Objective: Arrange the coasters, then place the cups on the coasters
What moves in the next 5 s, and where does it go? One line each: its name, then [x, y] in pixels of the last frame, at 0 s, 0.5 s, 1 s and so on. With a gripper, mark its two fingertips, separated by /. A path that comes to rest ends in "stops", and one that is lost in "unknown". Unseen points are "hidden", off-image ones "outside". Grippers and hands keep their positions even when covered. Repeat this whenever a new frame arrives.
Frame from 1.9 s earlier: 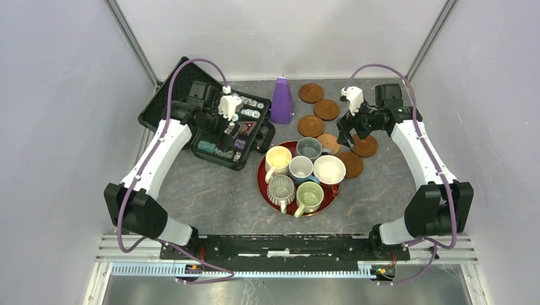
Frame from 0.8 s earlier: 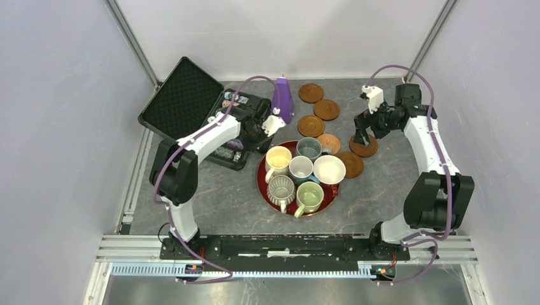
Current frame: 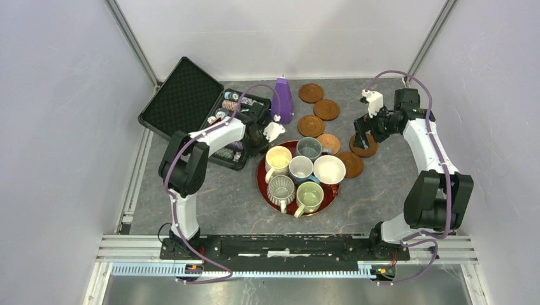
open black poker chip case: [205, 113] [205, 113] [205, 113] [201, 111] [187, 103] [177, 99] stops
robot's left gripper: [252, 155]/[253, 155] [251, 152]/[251, 153] [251, 152]/[251, 152] [249, 149]/[249, 149] [215, 145]/[215, 147] [227, 132]/[235, 144] [219, 147]/[235, 158] [249, 154]/[259, 176] [272, 147]/[276, 164] [277, 149]/[277, 150] [273, 154]/[273, 155]
robot's right gripper: [354, 144]/[370, 133] [354, 143]/[370, 132] [352, 141]/[368, 131] [352, 141]/[367, 131] [351, 141]/[366, 131] [345, 139]/[359, 127] [294, 158]/[294, 133] [307, 143]/[312, 120] [336, 138]/[347, 119] [350, 140]/[363, 125] [348, 160]/[357, 145]

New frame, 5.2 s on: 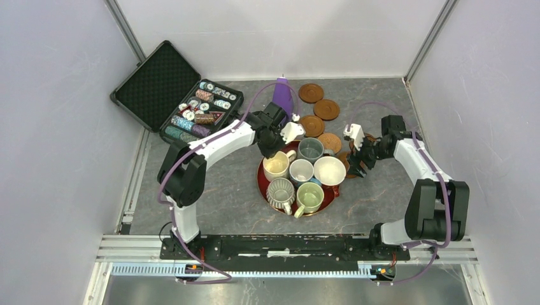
round red tray: [299, 178] [299, 178] [299, 178] [292, 178] [277, 180] [268, 180] [256, 180] [251, 179] stops
cream mug: [278, 165] [278, 164] [278, 164] [272, 164] [255, 169] [245, 169] [233, 168] [228, 168] stops
grey mug: [313, 151] [313, 151] [313, 151] [307, 151] [289, 152] [280, 152] [267, 151] [262, 151] stops
small blue mug with white inside: [303, 173] [303, 173] [303, 173] [297, 173] [281, 175] [271, 175] [258, 174] [251, 174] stops
ribbed grey mug: [281, 195] [281, 195] [281, 195] [275, 195] [261, 199] [252, 200] [239, 199] [233, 198] stops
light green mug: [310, 198] [310, 198] [310, 198] [303, 199] [289, 201] [280, 201] [266, 200] [260, 200] stops
wide red mug with white inside: [329, 173] [329, 173] [329, 173] [323, 173] [307, 173] [296, 173] [284, 172] [278, 172] stops
robot's left gripper: [273, 155]/[273, 156] [261, 145]/[274, 160] [252, 127]/[268, 140] [241, 118]/[258, 130] [225, 114]/[244, 124] [214, 118]/[234, 126] [208, 119]/[229, 127] [220, 118]/[239, 129] [279, 119]/[290, 135] [307, 121]/[317, 138] [319, 129]/[328, 144]
robot's right gripper: [347, 172]/[353, 156] [344, 186]/[345, 167] [339, 188]/[338, 170] [333, 188]/[331, 172] [317, 186]/[315, 172] [309, 185]/[307, 172] [291, 190]/[292, 176] [307, 160]/[311, 144] [333, 137]/[343, 128] [355, 139]/[366, 133] [373, 150]/[378, 147]

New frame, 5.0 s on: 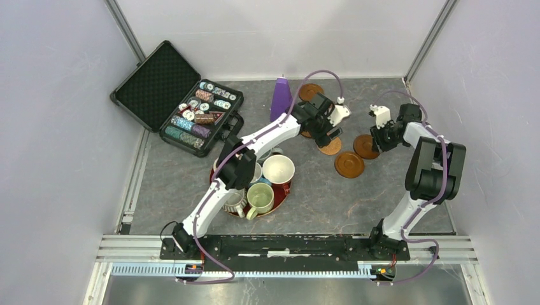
light woven coaster: [329, 144] [329, 144] [329, 144] [328, 146] [323, 165] [318, 180] stops
brown wooden coaster: [367, 147] [385, 161] [391, 164] [391, 164] [391, 164] [391, 164] [391, 164] [392, 165] [395, 174] stops
brown wooden coaster: [349, 164] [349, 164] [349, 164] [349, 164] [350, 165] [352, 172] stops
robot's left gripper: [319, 129]/[328, 145] [334, 146]/[340, 163] [326, 137]/[333, 149] [322, 140]/[325, 148] [317, 161]/[318, 168] [312, 176]/[311, 184] [318, 158]/[319, 176] [313, 131]/[320, 148] [304, 124]/[313, 140] [304, 116]/[312, 129] [305, 124]/[310, 135]
robot's right gripper: [373, 150]/[378, 147] [393, 166]/[398, 164] [381, 158]/[391, 152] [356, 162]/[363, 158] [361, 164]/[366, 162] [363, 174]/[368, 170] [370, 154]/[378, 149] [387, 162]/[395, 159] [390, 179]/[398, 175] [388, 150]/[400, 145] [362, 119]/[375, 113]

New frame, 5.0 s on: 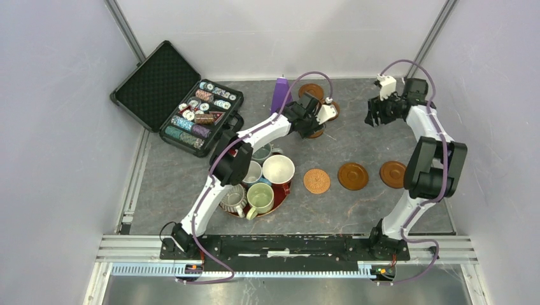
brown wooden coaster: [311, 93] [311, 93] [311, 93] [311, 93] [311, 93] [311, 93] [311, 93] [311, 93] [311, 93] [313, 95] [322, 109]
brown wooden coaster: [327, 110] [327, 110] [327, 110] [339, 118] [368, 137] [383, 143] stops
brown wooden coaster: [310, 127] [309, 143] [309, 150] stops
robot's left gripper: [305, 122]/[310, 134] [307, 141]/[311, 153] [307, 138]/[313, 156] [306, 118]/[315, 137] [305, 116]/[315, 136] [300, 113]/[311, 132] [292, 105]/[305, 124] [267, 98]/[283, 115] [250, 101]/[268, 117] [247, 104]/[265, 119] [246, 106]/[265, 121]
robot's right gripper: [365, 121]/[377, 115] [338, 106]/[351, 99] [327, 108]/[340, 101] [348, 119]/[357, 114] [382, 145]/[392, 141] [388, 136]/[399, 132] [386, 133]/[398, 128] [348, 95]/[366, 86] [313, 93]/[331, 83] [313, 95]/[330, 84] [324, 110]/[336, 97]

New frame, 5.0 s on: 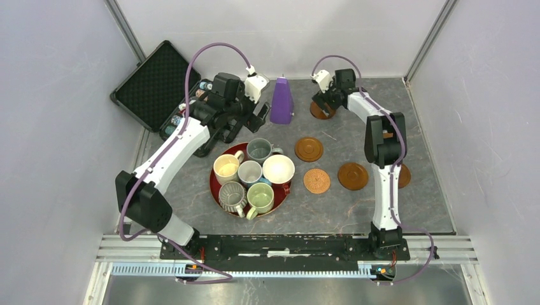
brown wooden coaster: [322, 109] [340, 128] [344, 141] stops
robot's left gripper: [246, 106]/[265, 122] [247, 110]/[265, 126] [248, 112]/[265, 128] [240, 118]/[257, 133] [223, 137]/[241, 149] [213, 144]/[232, 156] [206, 146]/[227, 159] stops
robot's right gripper: [324, 110]/[337, 97] [343, 134]/[355, 123] [342, 142]/[352, 131] [338, 127]/[349, 114] [310, 146]/[317, 133] [297, 186]/[304, 170] [289, 201]/[300, 184] [282, 193]/[296, 179] [286, 188]/[295, 178] stops

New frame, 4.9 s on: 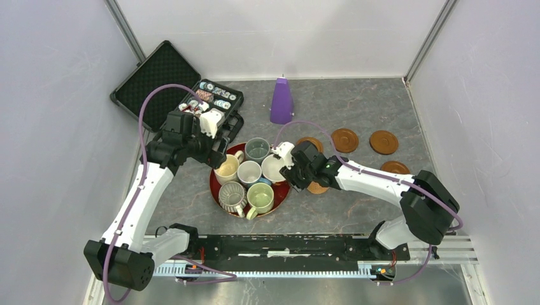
wide red mug with white inside: [278, 170] [278, 170] [296, 158] [335, 135] [382, 126] [391, 128] [391, 130] [391, 132] stops
robot's left gripper: [204, 145]/[225, 158] [205, 145]/[226, 157] [206, 145]/[227, 157] [211, 136]/[230, 150] [215, 128]/[233, 142] [215, 127]/[233, 141] [214, 127]/[233, 141] [214, 127]/[233, 141] [215, 127]/[233, 141] [215, 127]/[233, 141] [208, 125]/[228, 138]
robot's right gripper: [290, 185]/[297, 177] [294, 186]/[296, 183] [308, 179]/[310, 176] [344, 154]/[347, 151] [394, 142]/[397, 140] [401, 144]/[404, 142] [400, 147]/[403, 145] [400, 149]/[403, 147] [397, 155]/[405, 149] [406, 147]/[422, 132] [349, 133]/[361, 115]

